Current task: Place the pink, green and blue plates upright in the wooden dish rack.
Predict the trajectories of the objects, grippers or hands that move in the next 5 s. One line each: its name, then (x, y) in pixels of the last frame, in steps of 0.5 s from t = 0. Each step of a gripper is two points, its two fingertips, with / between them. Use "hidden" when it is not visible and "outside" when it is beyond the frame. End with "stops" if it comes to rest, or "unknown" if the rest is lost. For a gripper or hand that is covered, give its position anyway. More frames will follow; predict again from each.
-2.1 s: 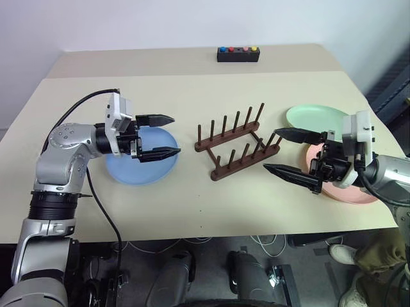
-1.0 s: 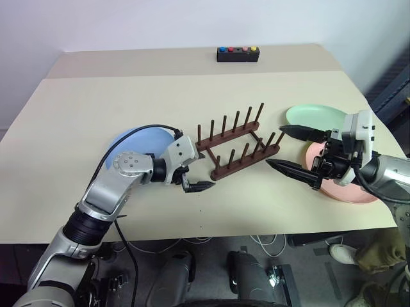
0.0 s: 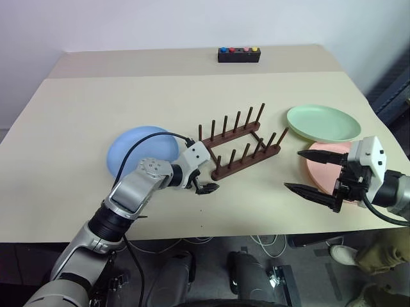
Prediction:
wooden dish rack: (238, 145) (238, 141) (243, 134) (240, 141) (243, 140) (243, 139) (243, 132) (242, 124) (240, 118) (238, 111) (239, 112)
left gripper: (209, 160)/(220, 186) (217, 168)/(224, 175) (211, 157)/(216, 167) (205, 156)/(210, 168) (200, 149)/(206, 164) (206, 174)/(210, 179) (211, 158)/(214, 163) (214, 143)/(217, 147) (212, 137)/(215, 140) (210, 130)/(213, 134) (219, 121)/(223, 136)
right gripper: (297, 152)/(284, 184) (307, 148)/(291, 178) (307, 145)/(291, 175) (305, 143)/(289, 174) (294, 152)/(282, 179) (282, 170)/(277, 180) (276, 158)/(273, 165) (270, 146)/(268, 150) (267, 138)/(265, 141) (264, 129)/(261, 132) (291, 139)/(277, 156)

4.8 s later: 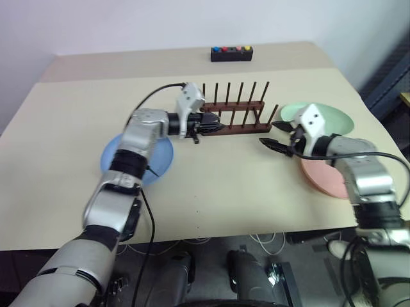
pink plate: (341, 167) (345, 171) (345, 171) (354, 172) (354, 127) (352, 49) (333, 62) (297, 107) (267, 155) stops
left gripper: (221, 119)/(226, 126) (217, 124)/(217, 151) (217, 128)/(215, 161) (217, 130)/(215, 163) (216, 127)/(215, 159) (214, 120)/(216, 153) (210, 114)/(214, 146) (208, 114)/(213, 146) (206, 113)/(212, 145) (207, 116)/(212, 147) (208, 120)/(211, 151)
right gripper: (271, 123)/(259, 139) (321, 162)/(303, 183) (340, 186)/(327, 201) (341, 193)/(337, 199) (356, 135)/(355, 136) (378, 30)/(380, 29) (361, 15)/(364, 12) (334, 28)/(336, 26) (311, 42)/(313, 40) (295, 96)/(287, 110) (286, 152)/(277, 182)

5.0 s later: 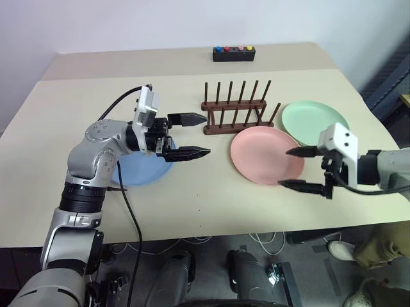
pink plate: (267, 155) (267, 155) (275, 153) (274, 97) (298, 41) (284, 54) (284, 59) (297, 54) (291, 66) (283, 81) (280, 76)
green plate: (315, 125) (315, 125) (325, 123) stops
left gripper: (208, 120)/(211, 151) (208, 122)/(209, 153) (202, 132)/(202, 163) (202, 127)/(203, 158) (204, 123)/(206, 153) (201, 120)/(204, 152) (200, 121)/(204, 153) (200, 122)/(204, 153) (199, 123)/(202, 155) stops
right gripper: (286, 152)/(277, 182) (279, 171)/(275, 201) (275, 178)/(275, 183) (285, 120)/(282, 123) (321, 31)/(323, 30) (300, 46)/(303, 44) (299, 51)/(301, 49) (311, 45)/(313, 43) (302, 60)/(305, 59) (292, 81)/(295, 79) (290, 78)/(293, 76)

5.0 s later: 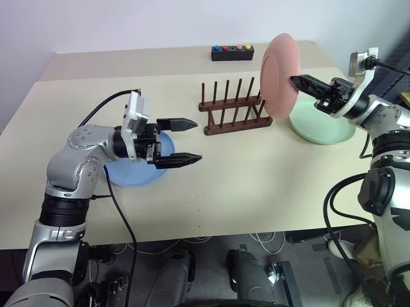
pink plate: (280, 76) (274, 81) (272, 88) (268, 85) stops
green plate: (323, 122) (323, 122) (323, 122) (323, 122) (323, 122) (323, 122) (323, 122) (336, 115) (347, 45) (303, 6) (251, 35)
left gripper: (198, 125)/(202, 157) (198, 124)/(203, 157) (198, 124)/(203, 157) (199, 124)/(204, 156) (199, 124)/(204, 156) (212, 129)/(220, 159) (230, 131)/(244, 159) (238, 131)/(254, 159) (229, 117)/(246, 144) (204, 106)/(219, 133) (190, 101)/(204, 129)
right gripper: (290, 78)/(293, 76) (283, 88)/(286, 86) (280, 84)/(283, 82) (277, 82)/(281, 81) (313, 53)/(326, 47) (334, 116)/(316, 137) (320, 131)/(308, 142) (319, 123)/(316, 128) outside outside (267, 10)/(271, 10)

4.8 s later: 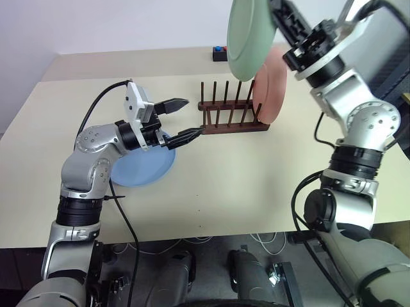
green plate: (252, 28) (248, 46) (244, 65) (241, 77) (240, 83) (240, 86) stops
blue plate: (139, 157) (139, 157) (139, 157) (139, 157) (139, 157) (139, 157) (137, 157) (138, 157) (144, 149) (154, 136) (163, 123)
left gripper: (190, 101)/(204, 129) (189, 101)/(204, 129) (189, 100)/(204, 129) (189, 100)/(204, 129) (190, 100)/(204, 129) (190, 100)/(204, 130) (152, 102)/(170, 124) (114, 133)/(127, 139) (112, 147)/(118, 146) (123, 137)/(127, 135) (132, 125)/(135, 123)
right gripper: (271, 0)/(275, 0) (261, 26)/(264, 25) (250, 51)/(254, 50) (242, 65)/(246, 64) (238, 60)/(243, 58) (242, 46)/(252, 46) (243, 71)/(245, 94) (238, 99)/(234, 139) (234, 103)/(231, 144) (233, 102)/(228, 142) (231, 100)/(227, 141)

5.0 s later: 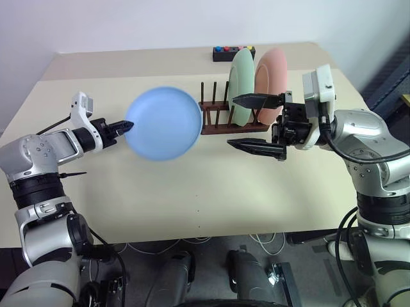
pink plate: (271, 86) (270, 86) (269, 86) (268, 86) (268, 86) (267, 86) (266, 86) (262, 85) stops
green plate: (242, 87) (241, 87) (240, 87) (240, 87) (240, 87) (239, 87) (238, 87) (234, 86) stops
blue plate: (163, 123) (172, 92) (182, 61) (188, 40) (190, 34) hidden hidden (217, 21) (209, 43) (204, 61) (204, 77)
left gripper: (132, 125)/(135, 123) (136, 101)/(139, 98) (139, 76)/(143, 72) (140, 62)/(149, 57) (135, 64)/(158, 56) (123, 61)/(148, 58) (122, 70)/(147, 74) (141, 124)/(153, 143) (145, 127)/(155, 147) (146, 123)/(158, 144) (146, 119)/(159, 141)
right gripper: (231, 100)/(227, 141) (218, 91)/(218, 128) (205, 83)/(210, 115) (198, 81)/(204, 104) (199, 89)/(202, 96) outside outside outside (215, 19)/(219, 18) (206, 43)/(209, 42) (201, 55)/(206, 54)

